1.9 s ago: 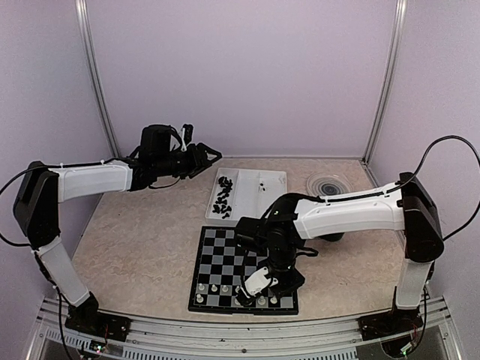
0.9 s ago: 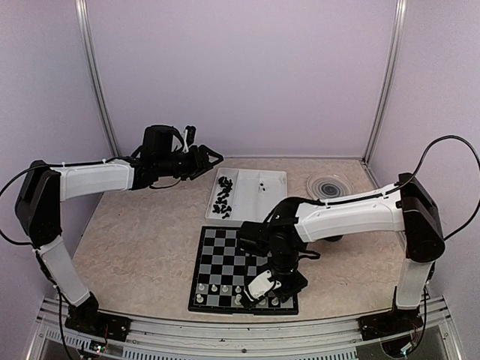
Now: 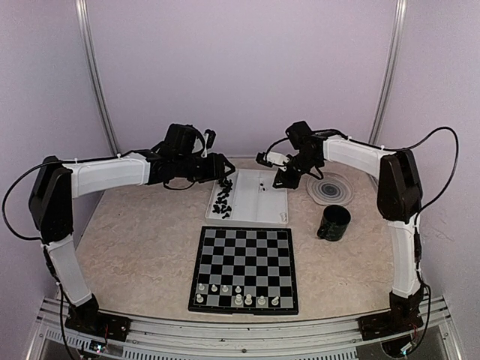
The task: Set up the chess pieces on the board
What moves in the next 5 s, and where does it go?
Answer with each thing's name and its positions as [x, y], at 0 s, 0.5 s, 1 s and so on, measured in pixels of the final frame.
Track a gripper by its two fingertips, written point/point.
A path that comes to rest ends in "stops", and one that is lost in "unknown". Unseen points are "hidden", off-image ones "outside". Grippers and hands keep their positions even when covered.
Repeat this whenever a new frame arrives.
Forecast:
white chess pawn: [262, 189] [262, 189] [262, 189] [262, 189] [261, 191] [261, 189] [261, 188] [285, 208] [310, 230] [306, 230] [303, 229]
robot's left gripper: [221, 173]/[234, 170] [216, 188]/[229, 185] [217, 188]/[230, 185] [221, 189]/[234, 186] [241, 193]/[254, 198] [253, 185]/[266, 191] [255, 192]/[267, 199] [262, 189]/[272, 194] [256, 193]/[268, 200] [251, 189]/[265, 194] [244, 201]/[258, 203]
robot's right gripper: [275, 187]/[277, 182] [265, 190]/[269, 183] [264, 190]/[265, 188] [268, 199]/[270, 197] [261, 185]/[261, 184] [262, 187]/[261, 188] [262, 184]/[262, 184] [264, 184]/[263, 185] [280, 177]/[281, 175] [307, 204]/[309, 199] [302, 226]/[305, 221]

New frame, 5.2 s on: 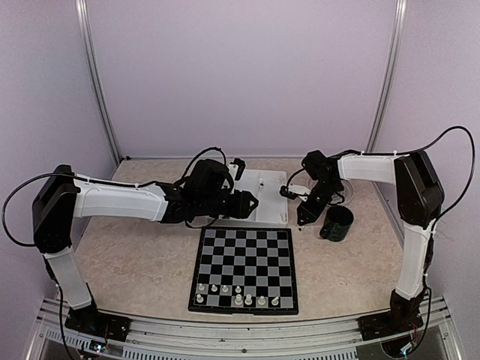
white chess pawn: [301, 228] hidden hidden [289, 182] hidden hidden hidden hidden hidden [273, 166] hidden
robot's left gripper: [242, 201]/[257, 203] [241, 200]/[255, 202] [242, 200]/[256, 203] [250, 198]/[265, 203] [266, 174]/[283, 183] [272, 174]/[288, 182] [281, 174]/[290, 179] [281, 172]/[288, 176] [283, 174]/[285, 174] [259, 171]/[260, 171] [220, 242]/[221, 242]
robot's right gripper: [299, 224]/[302, 220] [297, 231]/[300, 227] [297, 232]/[299, 230] [293, 190]/[294, 190] [286, 176]/[285, 178] [286, 169]/[285, 172] [285, 170]/[284, 172] [285, 168]/[284, 170] [285, 166]/[284, 169] [303, 160]/[301, 162] [305, 175]/[306, 173]

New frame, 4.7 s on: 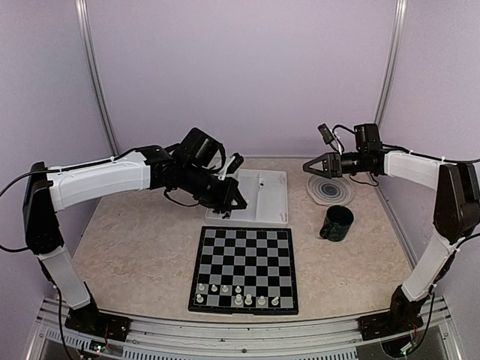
white chess pawn: hidden hidden [209, 272] [211, 272] [211, 272] [211, 272] [222, 268] [243, 271] [250, 283] [251, 291] [251, 292]
robot's left gripper: [243, 206]/[244, 206] [206, 263]/[207, 263] [207, 274]/[209, 274] [213, 264]/[221, 266] [209, 263]/[219, 271] [208, 265]/[216, 271] [212, 272]/[213, 272] [246, 265]/[247, 266] [248, 283]/[249, 284] [250, 288]/[251, 289] [250, 286]/[254, 290]
robot's right gripper: [304, 168]/[305, 167] [305, 178]/[306, 176] [306, 180]/[306, 176] stops

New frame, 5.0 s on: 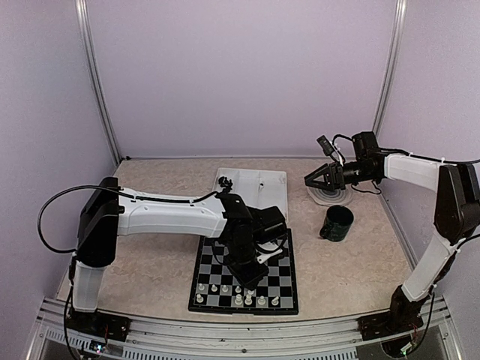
robot's left gripper: [250, 286]/[254, 290] [251, 256]/[257, 262] [209, 153]/[235, 162] [209, 152]/[240, 165] [216, 156]/[247, 170] [217, 158]/[248, 172] [218, 160]/[248, 175] stops
robot's right gripper: [306, 182]/[306, 180] [307, 176]/[311, 168] [305, 130]/[310, 122] [277, 178]/[279, 172] [280, 218]/[281, 208] [286, 220]/[286, 212] [279, 207]/[279, 203] [282, 215]/[282, 207] [284, 208]/[282, 199] [289, 214]/[285, 204] [290, 224]/[283, 212]

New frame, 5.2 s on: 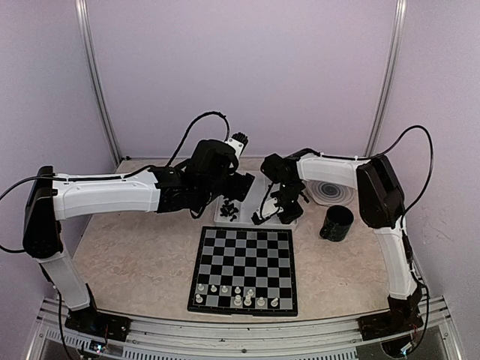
white chess bishop: hidden [276, 220] [278, 219] [280, 217] [280, 216] [279, 215] [279, 215] [280, 217] [280, 217] [282, 206] [280, 193]
robot's left gripper: [219, 163]/[249, 178] [221, 166]/[250, 181] [222, 167]/[251, 182] [223, 166]/[252, 181] [222, 166]/[251, 179] [223, 166]/[252, 179] [223, 166]/[253, 180] [225, 168]/[254, 181] [225, 170]/[254, 184] [236, 171]/[261, 182] [255, 190]/[264, 186]
robot's right gripper: [286, 226]/[280, 216] [287, 225]/[283, 215] [291, 224]/[288, 214] [291, 219]/[290, 215] [290, 215]/[289, 212] [287, 216]/[285, 207] [279, 217]/[276, 207] [283, 220]/[280, 212] [280, 219]/[279, 215] [289, 196]/[289, 192] [284, 195]/[283, 191]

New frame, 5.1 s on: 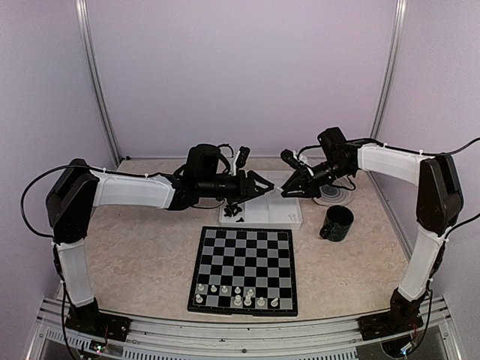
white chess bishop: [279, 189] [279, 190] [278, 193] [273, 204] [246, 255] [224, 287] [224, 296] [225, 300] stops
robot's left gripper: [263, 191]/[272, 187] [272, 193]/[277, 190] [277, 192]/[279, 191] [272, 198]/[273, 198] [245, 249]/[246, 251] [222, 286]/[223, 288] [224, 292]/[225, 294] [225, 296]/[227, 297] [223, 291]/[230, 299] [222, 224]/[233, 233] [221, 184]/[234, 188]
robot's right gripper: [283, 194]/[283, 191] [281, 195]/[281, 192] [280, 198]/[280, 195] [282, 202]/[281, 194] [290, 202]/[290, 193] [290, 205]/[290, 194] [290, 208]/[290, 197] [290, 209]/[290, 198] [290, 206]/[290, 194] [294, 196]/[295, 183] [292, 206]/[291, 195]

